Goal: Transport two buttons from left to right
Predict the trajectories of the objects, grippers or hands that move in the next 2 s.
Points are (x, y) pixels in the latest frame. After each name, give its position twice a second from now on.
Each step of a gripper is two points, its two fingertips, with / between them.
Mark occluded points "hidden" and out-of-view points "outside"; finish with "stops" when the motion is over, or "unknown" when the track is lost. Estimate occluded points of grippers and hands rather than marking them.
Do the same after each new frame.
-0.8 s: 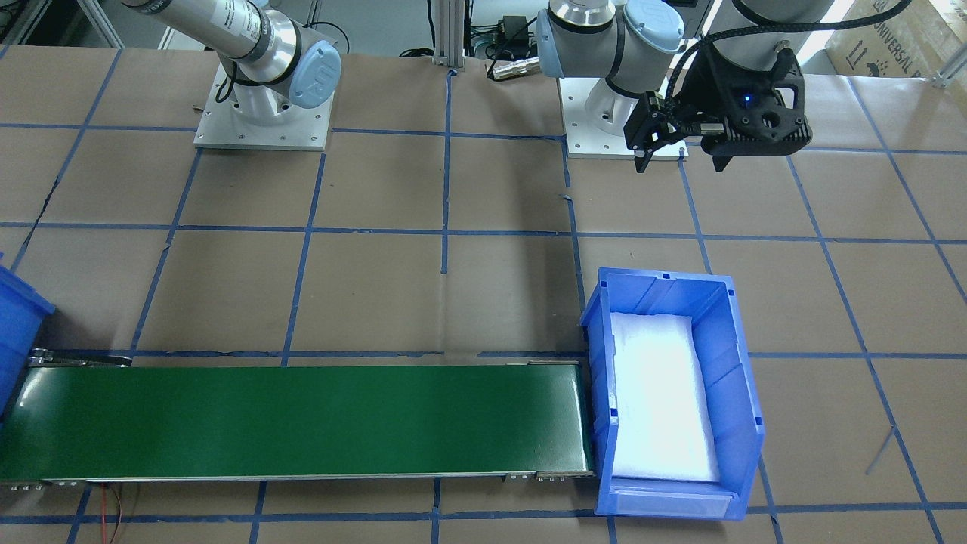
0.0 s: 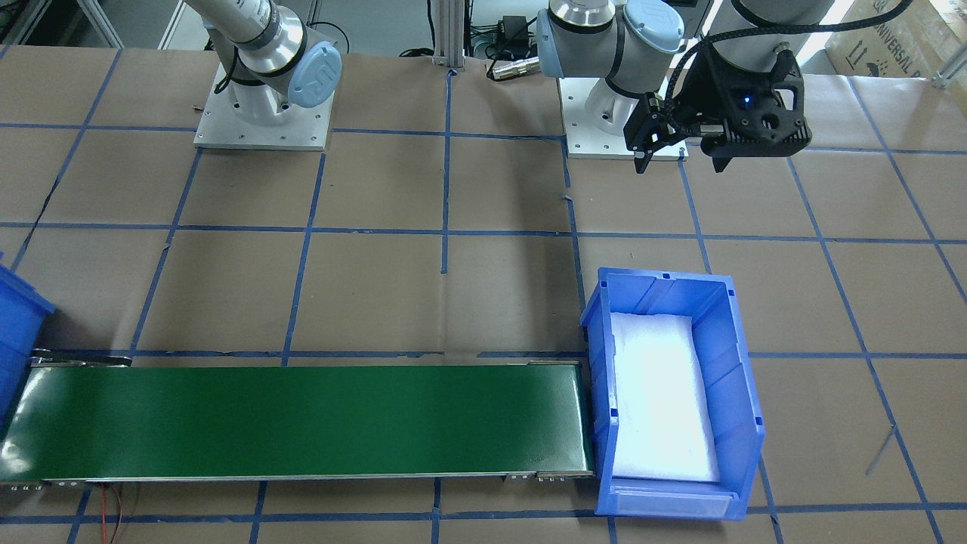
robot's right gripper: outside outside (80, 286)/outside (246, 245)/(161, 243) (300, 239)/(220, 236)

